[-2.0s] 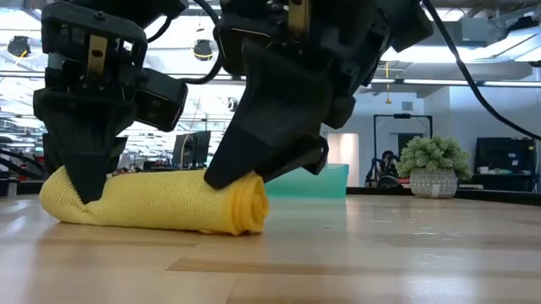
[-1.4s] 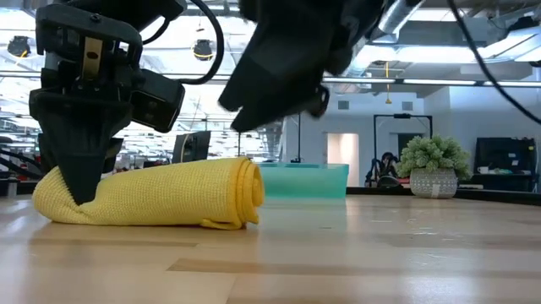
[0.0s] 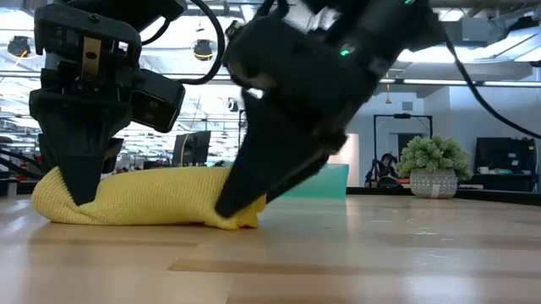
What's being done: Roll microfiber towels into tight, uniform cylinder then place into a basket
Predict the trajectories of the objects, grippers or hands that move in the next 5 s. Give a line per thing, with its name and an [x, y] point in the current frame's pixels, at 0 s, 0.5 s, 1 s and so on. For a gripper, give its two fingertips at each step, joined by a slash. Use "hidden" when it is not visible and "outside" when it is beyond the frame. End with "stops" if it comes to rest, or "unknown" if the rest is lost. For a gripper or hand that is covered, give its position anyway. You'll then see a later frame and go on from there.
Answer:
rolled yellow microfiber towel: [150, 198] [150, 195] [148, 197] [147, 200] [145, 200] [144, 200] [147, 197] [148, 196] [148, 196] [156, 199] [169, 203]
robot's left gripper: [68, 228]/[68, 226] [67, 228]/[67, 226] [67, 228]/[67, 226] [66, 228]/[66, 226] [67, 228]/[66, 227] [87, 229]/[77, 222] [106, 194]/[92, 182] [117, 99]/[101, 79] [96, 111]/[53, 80] [110, 183]/[78, 167] [102, 212]/[91, 203]
robot's right gripper: [220, 210]/[239, 210] [234, 188]/[250, 200] [208, 171]/[228, 184] [207, 213]/[229, 219] [217, 219]/[220, 221] [220, 223]/[223, 224] [223, 226]/[226, 227] [230, 229]/[232, 230] stops

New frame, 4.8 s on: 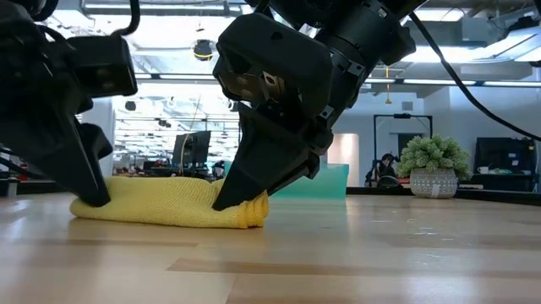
rolled yellow microfiber towel: [169, 203] [169, 203] [195, 198] [216, 195] [216, 195] [216, 195] [215, 196] [213, 197] [212, 197] [211, 196] [219, 182]
robot's left gripper: [105, 207]/[91, 198] [103, 211]/[88, 203] [103, 118]/[88, 98] [125, 121]/[112, 107] [164, 160]/[159, 151] [164, 163]/[157, 144] [170, 172]/[165, 153] [172, 177]/[169, 156] [176, 226]/[170, 206] [159, 229]/[158, 225] [177, 185]/[177, 184]
robot's right gripper: [230, 230]/[232, 230] [230, 230]/[232, 231] [240, 223]/[243, 223] [265, 200]/[267, 200] [266, 201]/[268, 201] [266, 201]/[268, 201] [266, 200]/[268, 200] [266, 200]/[268, 200] [268, 201]/[270, 201] [268, 201]/[270, 201] [266, 196]/[268, 195]

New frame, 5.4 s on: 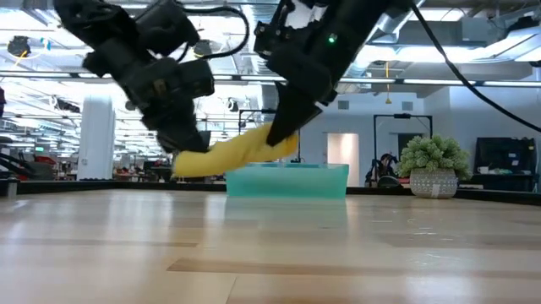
rolled yellow microfiber towel: [236, 154] [257, 135] [274, 146] [287, 159] [291, 168] [292, 175] [293, 180] [295, 184] stops
robot's left gripper: [208, 161]/[208, 161] [245, 118]/[245, 117] [255, 131]/[255, 131] [268, 159]/[268, 159] [267, 166]/[267, 166] [269, 170]/[269, 170] [265, 172]/[268, 171] [266, 167]/[269, 166] [261, 128]/[262, 123] [220, 101]/[220, 98] [165, 88]/[165, 88]
robot's right gripper: [268, 145]/[270, 145] [284, 143]/[285, 143] [291, 146]/[292, 146] [305, 152]/[305, 152] [310, 165]/[311, 165] [313, 168]/[315, 168] [312, 168]/[316, 168] [311, 164]/[318, 165] [319, 124]/[323, 128] [348, 114]/[346, 122] [369, 82]/[358, 96]

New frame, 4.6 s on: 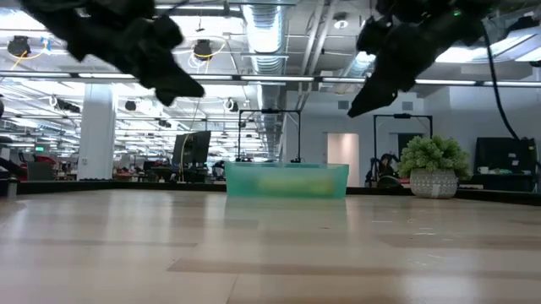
robot's left gripper: [208, 94]/[207, 93] [157, 88]/[157, 88] [138, 74]/[138, 74] [129, 45]/[129, 45] [133, 60]/[133, 60] [138, 70]/[138, 70] stops
robot's right gripper: [351, 108]/[348, 117] [376, 76]/[363, 91] [418, 2]/[398, 24] [445, 39]/[425, 60] [432, 79]/[421, 93] [421, 88]/[417, 101] stops

